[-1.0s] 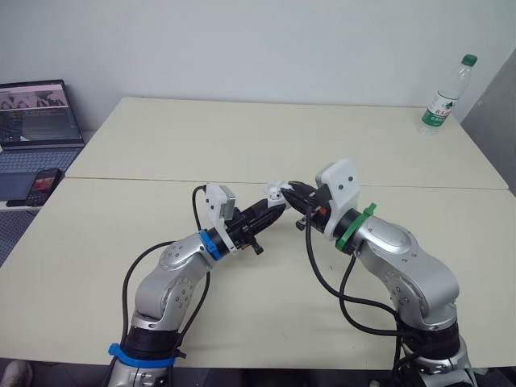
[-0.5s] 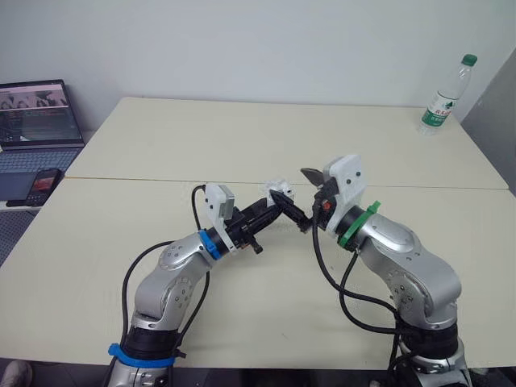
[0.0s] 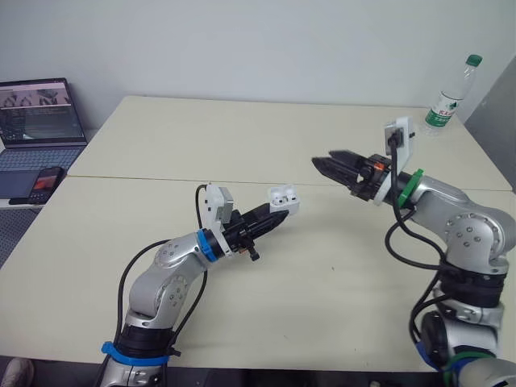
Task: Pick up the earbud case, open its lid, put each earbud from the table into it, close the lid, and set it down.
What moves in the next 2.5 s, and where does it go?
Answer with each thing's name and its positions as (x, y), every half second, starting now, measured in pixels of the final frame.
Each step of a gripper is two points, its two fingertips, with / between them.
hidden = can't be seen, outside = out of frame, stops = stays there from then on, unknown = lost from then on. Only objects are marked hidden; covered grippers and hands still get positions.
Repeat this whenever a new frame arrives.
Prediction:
white earbud case: (283, 201) (291, 216) (300, 230) (309, 240) stops
left gripper: (289, 212)/(277, 202) (296, 225)/(285, 214) (304, 237)/(293, 226) (308, 246)/(298, 236) (286, 256)/(271, 238) (263, 267)/(244, 240)
right gripper: (312, 159)/(329, 152) (307, 193)/(316, 189) (310, 215)/(313, 212) (340, 199)/(344, 197) (351, 231)/(356, 224) (361, 264)/(369, 251)

